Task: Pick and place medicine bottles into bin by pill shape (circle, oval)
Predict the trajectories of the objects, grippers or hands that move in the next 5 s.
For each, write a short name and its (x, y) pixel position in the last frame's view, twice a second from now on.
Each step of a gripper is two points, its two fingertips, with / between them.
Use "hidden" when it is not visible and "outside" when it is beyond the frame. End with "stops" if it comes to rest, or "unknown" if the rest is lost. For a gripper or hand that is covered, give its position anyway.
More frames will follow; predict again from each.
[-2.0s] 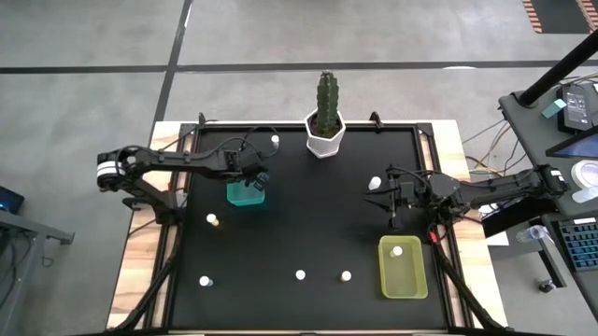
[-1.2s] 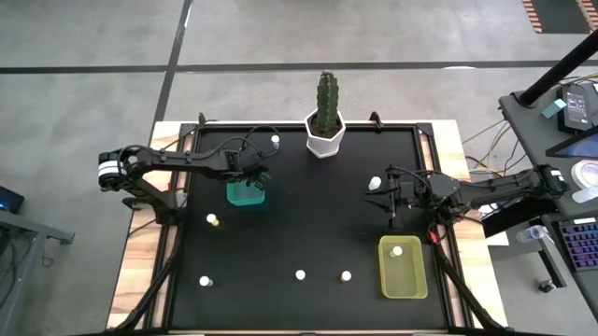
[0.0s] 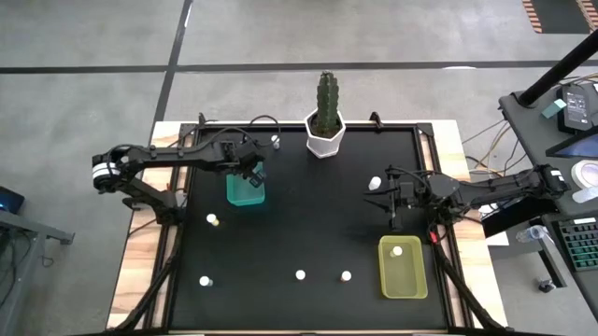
left gripper: (242, 157)/(256, 176) (257, 166)/(264, 186) (270, 175)/(272, 194) (277, 182)/(278, 192) (277, 190)/(277, 193) (262, 201)/(261, 206) (233, 214)/(227, 224) (221, 211)/(209, 231) (221, 212)/(209, 231) stops
right gripper: (363, 194)/(363, 199) (363, 194)/(363, 198) (362, 193)/(362, 197) (358, 190)/(358, 195) (353, 189)/(353, 195) (348, 189)/(349, 195) (344, 186)/(345, 192) stops

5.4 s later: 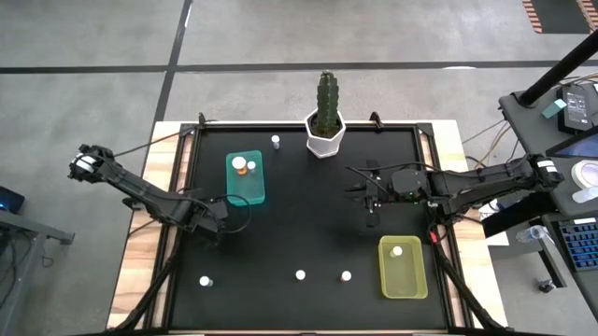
yellow medicine bottle with white cap: hidden (245, 225) (290, 222) (303, 217) (317, 212) (322, 210) (325, 210) (335, 207) (337, 203) (331, 203) (328, 203)
left gripper: (218, 217)/(213, 226) (247, 220)/(244, 229) (291, 217)/(288, 226) (303, 212)/(301, 221) (315, 207)/(313, 217) (320, 204)/(319, 216) (317, 197)/(315, 219) (313, 192)/(309, 220) (305, 191)/(301, 217) (317, 193)/(315, 215) (326, 194)/(325, 214)
right gripper: (343, 190)/(344, 196) (343, 191)/(344, 197) (338, 197)/(339, 207) (334, 200)/(335, 212) (329, 202)/(331, 217) (328, 205)/(329, 217) (330, 206)/(331, 215) (340, 203)/(340, 213) (340, 201)/(340, 210) (333, 200)/(333, 209) (330, 200)/(330, 209)

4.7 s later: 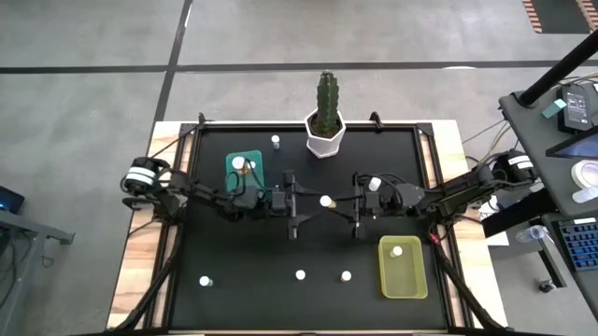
yellow medicine bottle with white cap: (328, 203) (328, 203) (328, 203) (323, 202) (320, 202) (320, 202) (320, 202) (320, 201) (328, 203) (359, 220) (390, 253)
right gripper: (330, 200)/(330, 209) (330, 200)/(330, 209) (330, 200)/(330, 209) (331, 193)/(330, 208) (328, 190)/(328, 210) (322, 192)/(323, 211) (320, 194)/(321, 210) (319, 196)/(320, 208) (327, 199)/(327, 209) (361, 216)/(358, 226) (392, 248)/(389, 258)

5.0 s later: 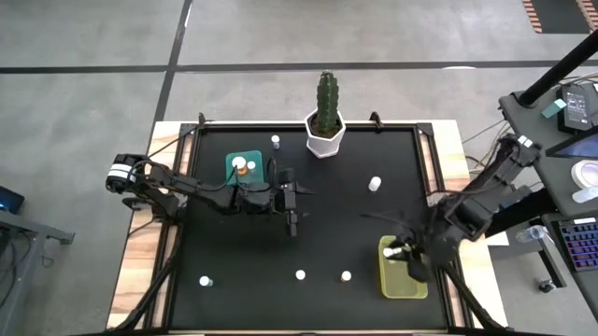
yellow medicine bottle with white cap: (390, 253) (391, 260) (392, 267) (392, 272) stops
left gripper: (315, 193)/(313, 215) (315, 192)/(313, 213) (316, 190)/(314, 212) (315, 189)/(313, 211) (314, 189)/(312, 210) (312, 188)/(310, 209) (309, 187)/(307, 208) (304, 187)/(301, 206) stops
right gripper: (392, 248)/(389, 258) (393, 256)/(389, 265) (393, 263)/(390, 273) (391, 262)/(389, 272) (386, 249)/(384, 258) (381, 235)/(379, 244) (373, 219)/(371, 228) (363, 201)/(361, 209) (363, 188)/(360, 194) (372, 173)/(369, 190) (373, 174)/(371, 194)

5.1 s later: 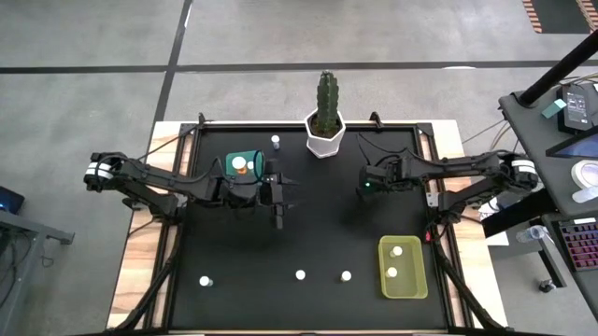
white medicine bottle: hidden hidden hidden (335, 186) (333, 186) (329, 186) (327, 186) (324, 186) (323, 186) hidden hidden
left gripper: (301, 184)/(300, 203) (301, 184)/(300, 203) (301, 184)/(300, 203) (304, 186)/(303, 206) (312, 186)/(312, 207) (317, 183)/(320, 203) (320, 180)/(325, 197) (320, 183)/(323, 192) (320, 183)/(322, 192) (292, 180)/(296, 189) (264, 177)/(270, 186)
right gripper: (373, 175)/(372, 194) (373, 177)/(372, 192) (373, 179)/(373, 190) (352, 181)/(352, 190) (335, 181)/(337, 190) (333, 181)/(334, 190) (331, 181)/(333, 190) (329, 181)/(331, 190) (331, 177)/(333, 194) (336, 175)/(335, 190) (341, 173)/(337, 186)

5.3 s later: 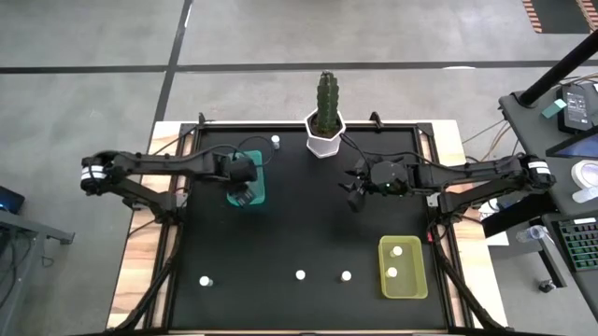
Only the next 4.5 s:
left gripper: (248, 175)/(254, 184) (250, 175)/(256, 183) (253, 175)/(260, 183) (249, 172)/(263, 185) (260, 170)/(268, 188) (278, 179)/(277, 198) (279, 175)/(276, 197) (265, 161)/(268, 182) (265, 154)/(268, 175) (273, 146)/(277, 166)
right gripper: (344, 172)/(338, 184) (345, 173)/(339, 185) (345, 173)/(339, 186) (345, 173)/(339, 186) (345, 173)/(339, 186) (344, 173)/(339, 186) (335, 168)/(331, 183) (317, 161)/(313, 178) (322, 164)/(318, 183) (342, 167)/(338, 183)

